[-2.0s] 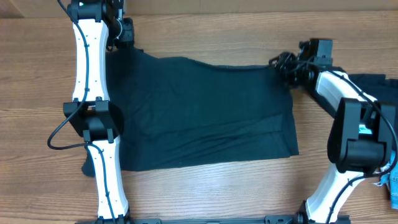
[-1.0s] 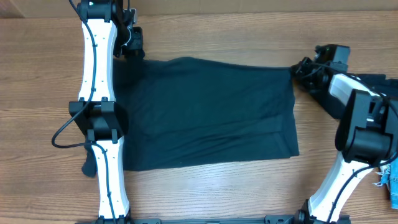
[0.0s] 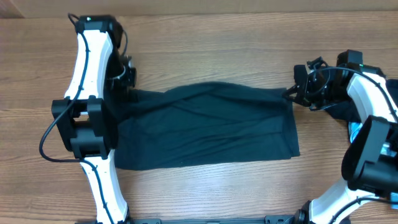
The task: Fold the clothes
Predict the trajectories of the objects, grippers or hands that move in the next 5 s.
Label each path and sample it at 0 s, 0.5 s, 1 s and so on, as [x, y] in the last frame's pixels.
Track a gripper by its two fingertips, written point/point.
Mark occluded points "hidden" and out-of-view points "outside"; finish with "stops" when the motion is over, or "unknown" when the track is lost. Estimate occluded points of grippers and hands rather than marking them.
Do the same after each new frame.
dark T-shirt with white lettering: [196, 127] [191, 132] [189, 133] [189, 133] [189, 133] [189, 133] [188, 133] [198, 132] [204, 131] [204, 131] [198, 131]
robot's left gripper: [126, 99]/[127, 99] [112, 122]/[112, 122] [78, 117]/[106, 111] [116, 128]/[127, 123] [99, 151]/[115, 145] [115, 133]/[117, 132] [95, 126]/[111, 117] stops
robot's right gripper: [283, 96]/[283, 96] [294, 122]/[294, 123] [290, 100]/[303, 107] [288, 107]/[303, 117] [288, 107]/[303, 117] [293, 109]/[311, 122] [275, 129]/[291, 143] [290, 132]/[292, 133] [306, 111]/[321, 129] [302, 109]/[313, 124] [299, 124]/[300, 125]

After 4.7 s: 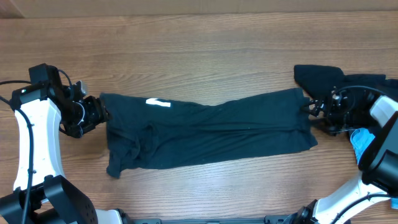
dark T-shirt with white lettering: [204, 131] [194, 131] [184, 132] [180, 132] [179, 132] [179, 132] [179, 132] [183, 134] [188, 137] [159, 126] [165, 125]
robot's left gripper: [96, 126]/[112, 116] [90, 119]/[106, 110] [79, 105]/[97, 95] [78, 105]/[98, 95] [77, 104]/[98, 93] [75, 104]/[99, 92] [77, 109]/[106, 94] [115, 133]/[135, 120] [151, 132]/[153, 131] [124, 97]/[126, 97] [161, 110]/[176, 110]
robot's right gripper: [299, 109]/[311, 124] [307, 122]/[308, 122] [230, 130]/[230, 130] [182, 130]/[197, 130] [200, 140]/[200, 140] [231, 116]/[231, 116] [201, 107]/[203, 108] [239, 117]/[251, 122] [241, 118]/[252, 122] stops

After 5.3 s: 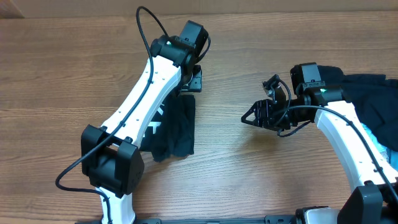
dark T-shirt with white lettering: [167, 126] [166, 124] [166, 122] [168, 120] [170, 119] [172, 118] stops
robot's left gripper: [172, 86]/[192, 86] [107, 74]/[129, 66] [101, 74]/[125, 65] [100, 74]/[127, 66] [100, 73]/[128, 65] [95, 73]/[127, 66] stops
robot's right gripper: [243, 120]/[254, 123] [184, 128]/[185, 128] [161, 139]/[162, 138] [183, 108]/[184, 108] [188, 99]/[188, 99] [189, 110]/[189, 110] [220, 145]/[220, 145] [184, 121]/[184, 121] [201, 127]/[201, 126] [212, 157]/[212, 157] [184, 144]/[185, 144]

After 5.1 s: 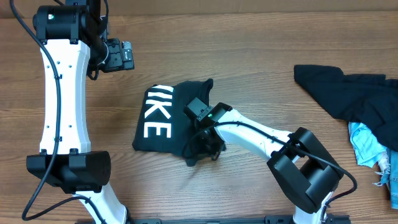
dark T-shirt with white lettering: [174, 119] [174, 119] [174, 119] [180, 123] [107, 115] [65, 106] [69, 97] [78, 95] [78, 95] [73, 97] [62, 104]
robot's left gripper: [94, 72]/[130, 66] [85, 84]/[119, 74] [139, 118]/[159, 107] [165, 118]/[166, 117] [75, 116]/[75, 114] [44, 120]/[43, 119] [69, 110]/[67, 105] [47, 114]/[35, 90] [98, 76]/[98, 76] [85, 97]/[85, 97] [75, 108]/[79, 105]
robot's right gripper: [202, 155]/[202, 155] [202, 145]/[206, 144] [198, 150]/[211, 148] [200, 152]/[212, 149] [205, 155]/[217, 152] [208, 158]/[220, 155] [210, 161]/[223, 158] [210, 160]/[222, 157] [211, 154]/[214, 154] stops

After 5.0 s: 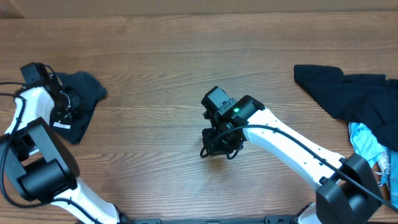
robot's left gripper: [75, 108]/[79, 105] [108, 68]/[132, 67] [169, 79]/[201, 99] [167, 78]/[200, 98] [167, 78]/[200, 98] [167, 78]/[200, 98] [167, 78]/[200, 98] [135, 76]/[173, 90] [117, 133]/[150, 139] stops
robot's right gripper: [210, 153]/[213, 153] [294, 93]/[307, 98] [345, 90]/[362, 115] [302, 98]/[323, 115] [277, 114]/[308, 102] [264, 143]/[291, 137] stops

